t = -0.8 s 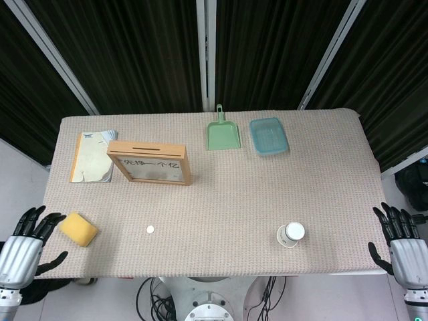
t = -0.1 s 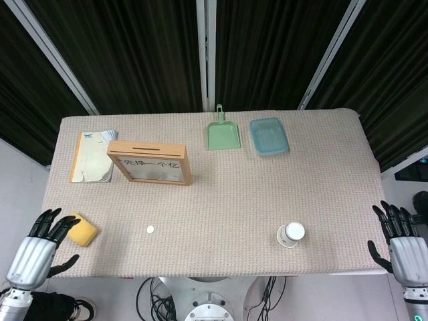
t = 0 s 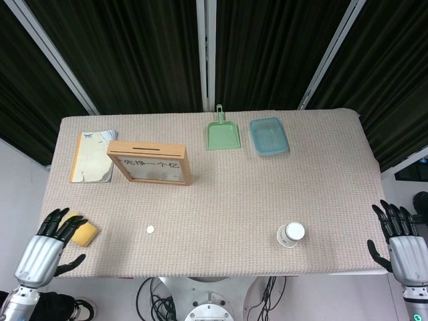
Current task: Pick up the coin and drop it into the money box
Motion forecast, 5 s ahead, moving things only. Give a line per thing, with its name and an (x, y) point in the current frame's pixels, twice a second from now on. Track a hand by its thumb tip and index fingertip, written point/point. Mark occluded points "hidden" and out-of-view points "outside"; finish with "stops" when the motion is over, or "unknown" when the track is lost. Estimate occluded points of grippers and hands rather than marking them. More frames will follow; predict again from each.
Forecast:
left robot hand: (85, 255)/(88, 220) (120, 250)/(126, 220) (141, 245)/(149, 220) (145, 241)/(149, 225) (148, 238)/(150, 230) (149, 236)/(150, 231) (149, 233)/(151, 230) (150, 232)/(152, 228) stops
right robot hand: (369, 240)/(373, 205) (373, 242)/(377, 207) (377, 242)/(381, 207) (380, 242)/(385, 207) (383, 242)/(388, 207) (385, 242)/(390, 206) stops

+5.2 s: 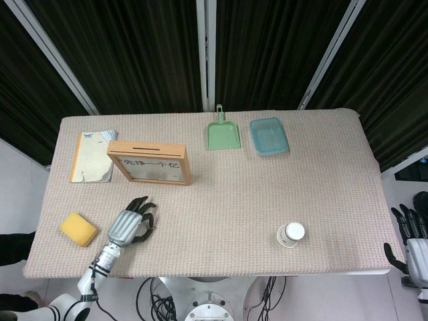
small silver coin: (152, 228) (151, 225) (125, 205) (130, 170) (152, 155) (148, 151) (146, 149) (144, 148) (142, 148) hidden hidden
left robot hand: (151, 229)/(151, 227) (150, 227)/(150, 224) (124, 207)/(123, 204) (128, 172)/(127, 169) (152, 156)/(151, 154) (148, 153)/(147, 150) (146, 150)/(144, 147) (144, 149)/(143, 146) (142, 149)/(143, 143) (142, 150)/(148, 133) (118, 172)/(121, 136)

